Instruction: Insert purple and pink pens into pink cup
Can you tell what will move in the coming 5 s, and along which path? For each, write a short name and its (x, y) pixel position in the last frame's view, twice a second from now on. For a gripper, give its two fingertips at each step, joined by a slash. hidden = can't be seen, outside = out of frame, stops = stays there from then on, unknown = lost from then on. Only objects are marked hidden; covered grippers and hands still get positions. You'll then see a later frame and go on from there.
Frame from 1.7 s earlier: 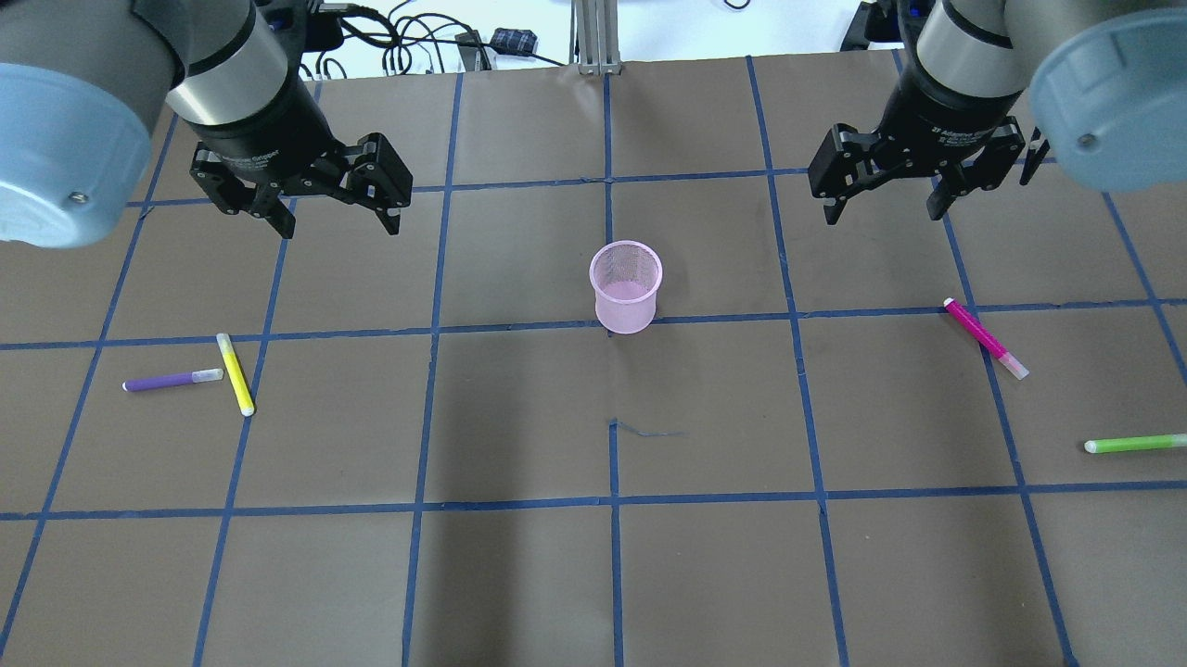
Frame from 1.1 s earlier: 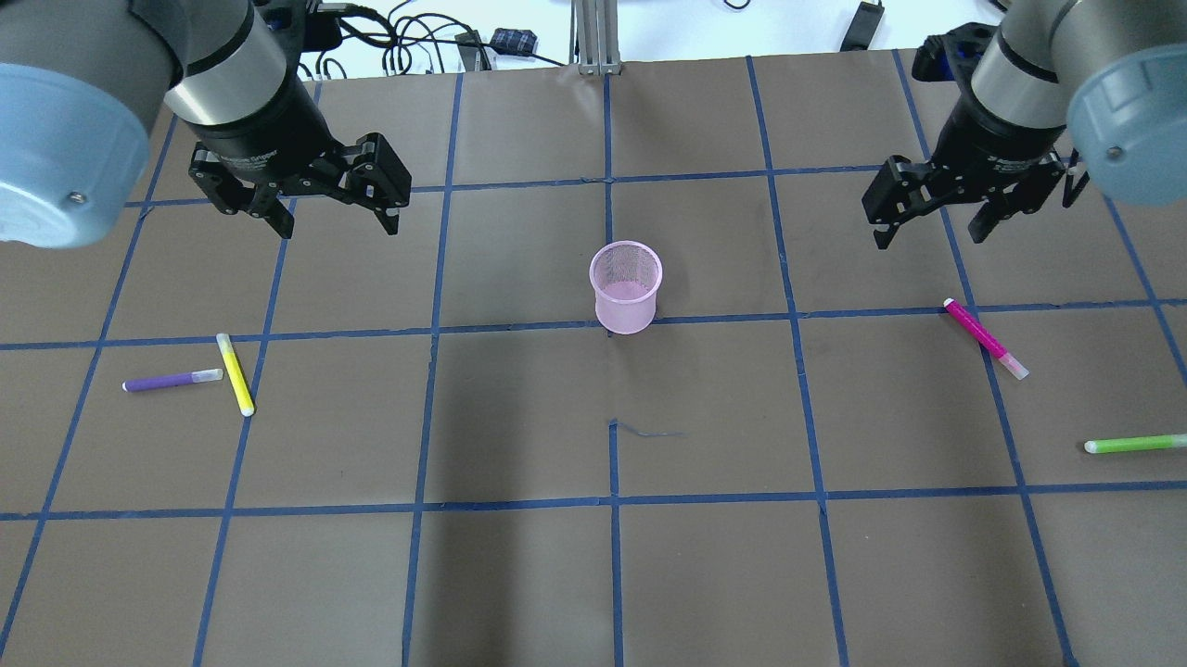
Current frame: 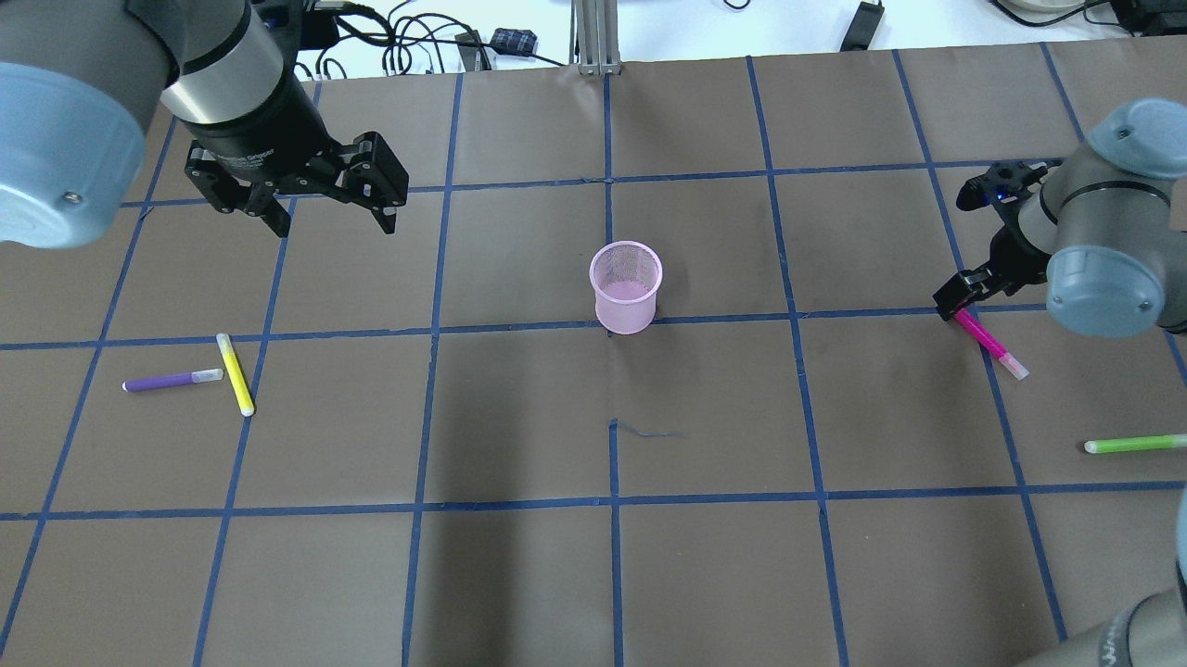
pink pen: (985, 339) (989, 340) (993, 340) (988, 301) (879, 222) (731, 153) (633, 146) (611, 168) (615, 208) (624, 259) (627, 278)
robot's left gripper: (292, 229)/(388, 225) (293, 230)/(389, 226) (295, 230)/(391, 227) (290, 228)/(385, 231) (294, 230)/(390, 228) (282, 232)/(376, 234) (195, 233)/(278, 251) (104, 258)/(163, 293) (82, 293)/(110, 343) (94, 309)/(98, 365) (109, 330)/(104, 386)
robot's right gripper: (944, 312)/(1003, 290) (939, 316)/(989, 296) (959, 312)/(981, 304) (973, 278)/(983, 274) (865, 186)/(876, 183) (709, 99)/(722, 97) (615, 101)/(629, 99) (596, 129)/(609, 127) (605, 177)/(617, 175) (611, 194)/(624, 192) (606, 172)/(662, 166)

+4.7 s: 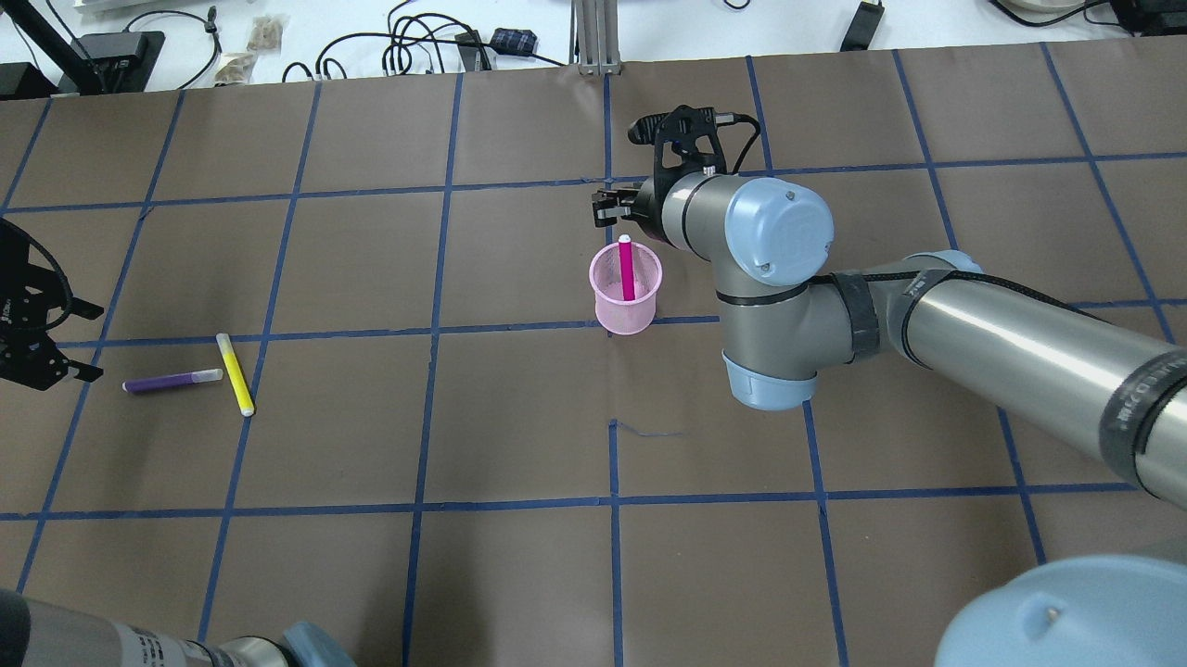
purple pen: (172, 382) (172, 382) (172, 382) (172, 382) (172, 380) (170, 370) (161, 344) (169, 293) (246, 248) (364, 234) (455, 250)
robot's left gripper: (98, 316)/(97, 373) (121, 336)/(113, 394) (144, 357)/(131, 413) (147, 358)/(137, 405) (151, 371)/(148, 388) (146, 371)/(144, 382) (126, 357)/(125, 362) (125, 300)/(124, 306) (200, 254)/(202, 258) (337, 248)/(342, 250) (466, 260)/(474, 260)
robot's right gripper: (609, 193)/(630, 190) (623, 143)/(691, 140) (723, 117)/(800, 121) (763, 168)/(849, 169) (799, 199)/(886, 195) (817, 184)/(904, 182) (835, 183)/(924, 177) (833, 193)/(920, 186) stops

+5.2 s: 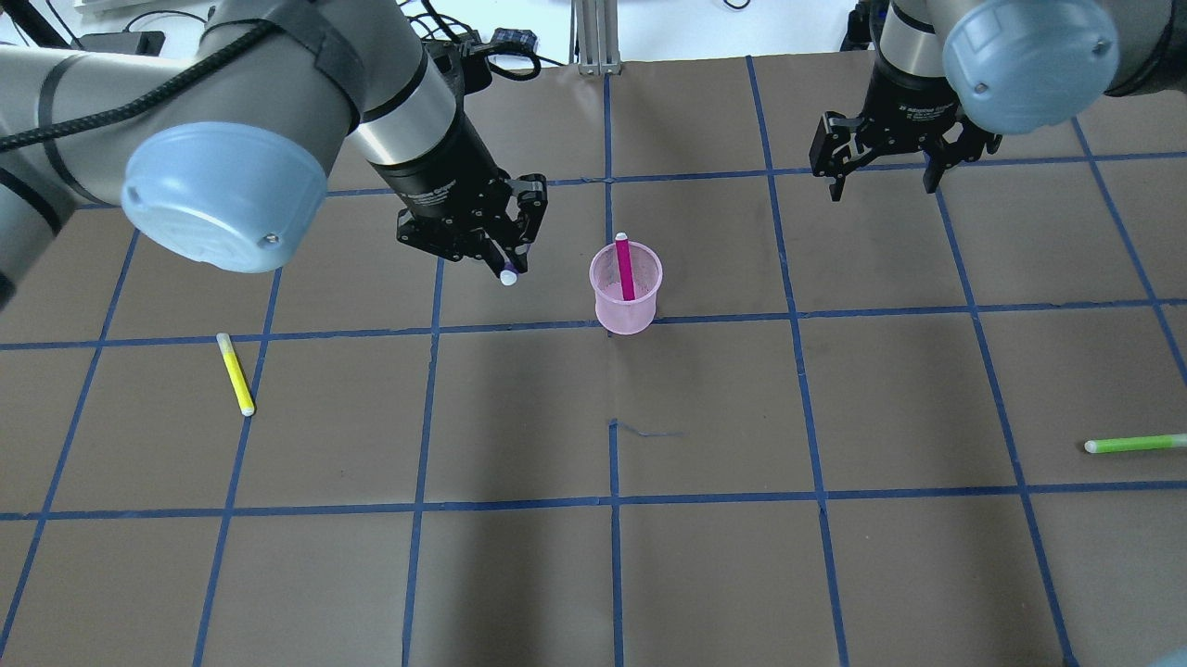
purple pen: (499, 258) (588, 266) (622, 253) (629, 264) (631, 282) stops
robot's left gripper: (511, 269)/(519, 267) (598, 281)/(604, 275) (646, 266)/(650, 259) (628, 258)/(631, 252) (623, 267)/(626, 262) (604, 279)/(633, 230) (568, 232)/(612, 162) (481, 217)/(546, 158) (381, 215)/(466, 191) (322, 209)/(413, 205) (313, 207)/(404, 205)

